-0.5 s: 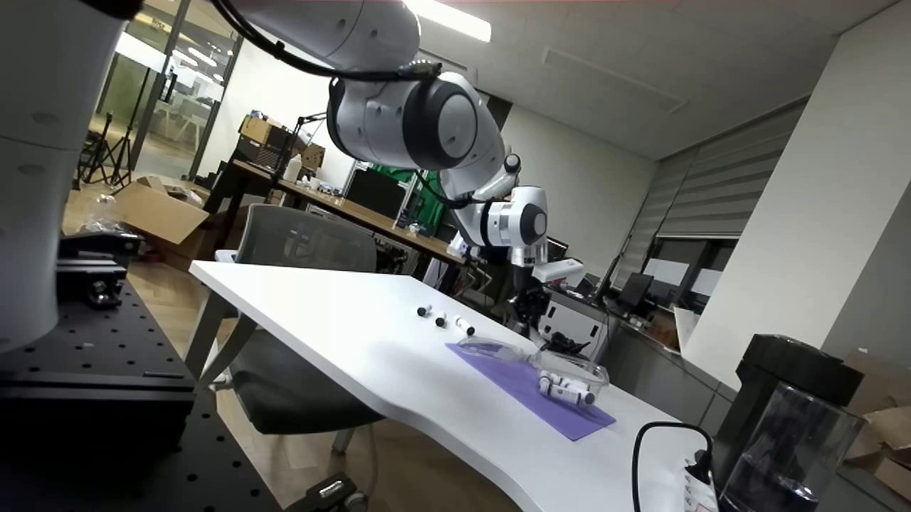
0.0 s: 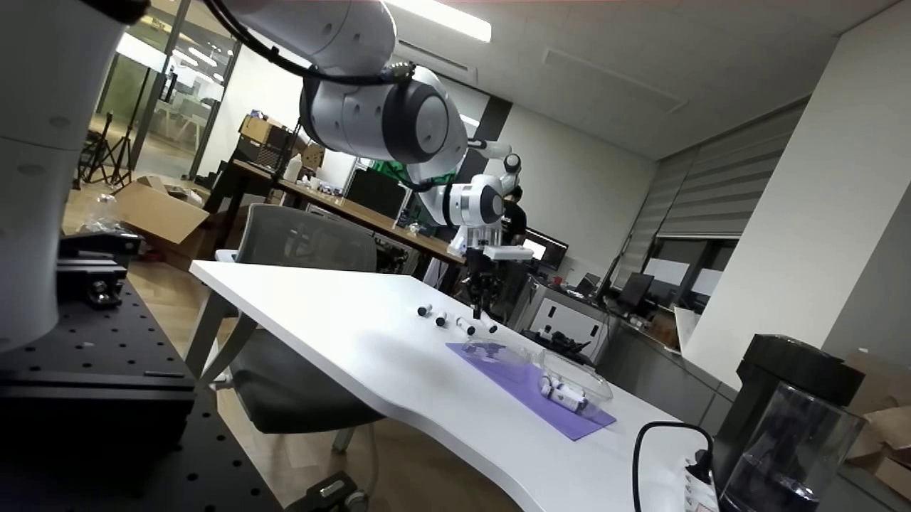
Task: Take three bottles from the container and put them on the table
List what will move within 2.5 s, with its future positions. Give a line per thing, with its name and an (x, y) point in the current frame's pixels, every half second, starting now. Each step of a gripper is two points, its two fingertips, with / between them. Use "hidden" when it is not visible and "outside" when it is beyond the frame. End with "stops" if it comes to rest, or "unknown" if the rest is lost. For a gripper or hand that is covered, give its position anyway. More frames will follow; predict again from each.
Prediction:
gripper: (485, 317)/(478, 318) (468, 311)/(460, 311) (458, 311)/(451, 310) (456, 310)/(448, 310) (459, 310)/(446, 311) (468, 303)/(444, 305)

